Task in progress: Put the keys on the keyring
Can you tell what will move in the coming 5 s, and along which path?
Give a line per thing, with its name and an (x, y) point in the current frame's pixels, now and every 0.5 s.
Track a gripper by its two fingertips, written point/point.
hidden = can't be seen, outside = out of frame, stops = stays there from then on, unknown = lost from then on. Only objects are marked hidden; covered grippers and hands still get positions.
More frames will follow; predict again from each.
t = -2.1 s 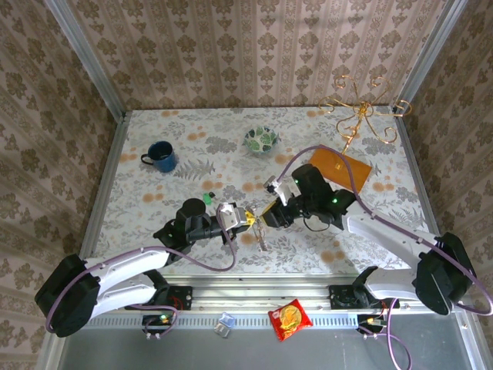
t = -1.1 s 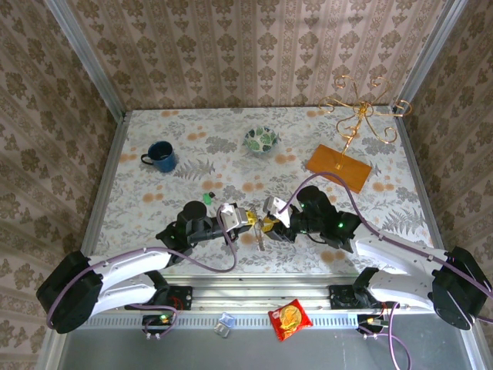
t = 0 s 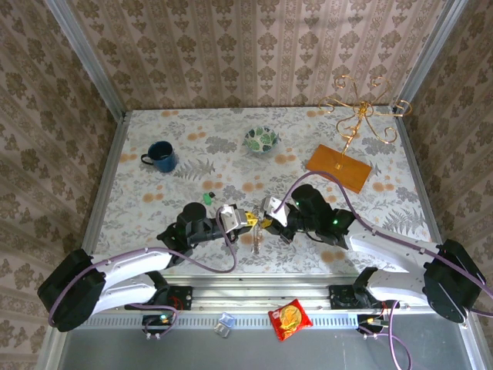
robot's right gripper: (263, 224)/(263, 224) (267, 224)/(269, 217) (262, 225)/(264, 219) (261, 224)/(261, 220) (260, 224)/(260, 223) (261, 223)/(261, 223) (265, 227)/(267, 219) (262, 223)/(264, 218) (261, 220)/(261, 219) (268, 218)/(272, 209) (266, 224)/(267, 215)

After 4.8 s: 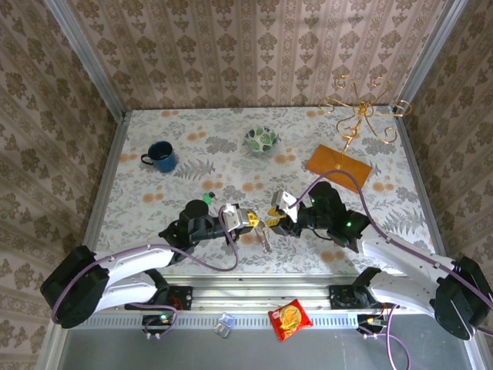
large metal keyring disc with small rings: (262, 232) (261, 233) (260, 232) (259, 230) (249, 232) (229, 241) (208, 249) (230, 244) (253, 240) (255, 238) (258, 236)
robot's left gripper: (258, 220)/(258, 220) (258, 220)/(258, 221) (257, 219)/(257, 219) (256, 217)/(256, 217) (253, 214)/(256, 222) (220, 190)/(233, 203) (153, 179)/(176, 181) (151, 183)/(174, 182) (158, 186)/(181, 185) (172, 186)/(195, 189) (192, 196)/(209, 199)
robot's right gripper: (267, 222)/(269, 213) (265, 222)/(268, 213) (259, 230)/(261, 220) (263, 219)/(263, 219) (265, 218)/(266, 217) (261, 218)/(262, 217) (213, 234)/(213, 233) (242, 217)/(242, 216) (274, 219)/(274, 219) (289, 220)/(290, 211) (268, 231)/(274, 226)

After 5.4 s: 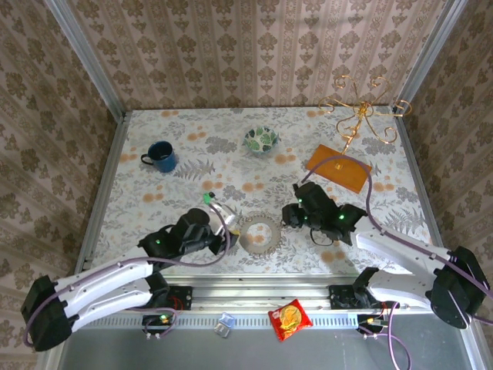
large metal keyring disc with small rings: (260, 234) (260, 235) (260, 235) (261, 235) (261, 235) (261, 232) (260, 228) (257, 217) (249, 208) (246, 205) (249, 210)
key with black tag: (284, 221) (284, 221) (284, 221) (284, 221) (284, 221) (285, 219) (283, 218) (270, 220) (262, 222) hidden hidden
robot's left gripper: (226, 221)/(237, 232) (248, 238)/(254, 251) (254, 244)/(258, 254) (252, 249)/(255, 256) (253, 251)/(255, 256) (254, 254)/(254, 255) (255, 234)/(255, 234) (250, 207)/(250, 207) (243, 185)/(243, 185) (245, 188)/(245, 188) (253, 202)/(253, 202)
robot's right gripper: (285, 213)/(293, 212) (288, 210)/(296, 210) (289, 212)/(297, 211) (290, 211)/(297, 211) (290, 211)/(297, 211) (291, 211)/(298, 211) (292, 209)/(300, 209) (294, 199)/(302, 198) (291, 186)/(298, 183) (279, 185)/(286, 178) (264, 207)/(265, 199)

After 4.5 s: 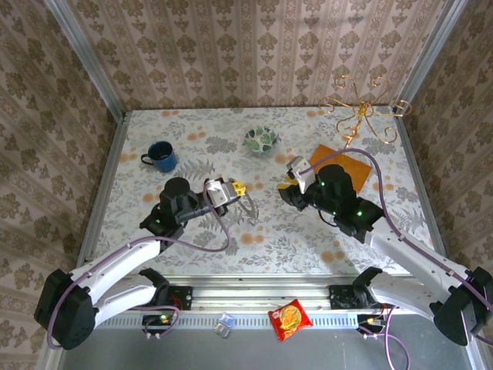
large metal keyring disc with small rings: (246, 205) (249, 210) (252, 215) (258, 216) (259, 220) (257, 227) (256, 230) (256, 231) (255, 231) stops
key with black tag: hidden hidden hidden (255, 240) (257, 244) (251, 250) (246, 251) (248, 252) (248, 252) (246, 253) (244, 254)
robot's left gripper: (245, 188)/(245, 188) (253, 202)/(253, 202) (257, 205)/(257, 205) (259, 204)/(259, 205) (256, 209)/(256, 210) (254, 215)/(255, 217) (254, 219)/(254, 219) (255, 220)/(255, 220) (255, 221)/(255, 222) (245, 212)/(247, 221) (246, 215)/(248, 223)
robot's right gripper: (279, 185)/(286, 178) (264, 207)/(266, 199) (260, 209)/(261, 204) (259, 207)/(260, 204) (259, 210)/(259, 210) (259, 218)/(259, 218) (260, 220)/(260, 216) (257, 224)/(257, 220) (257, 222)/(257, 221) stops

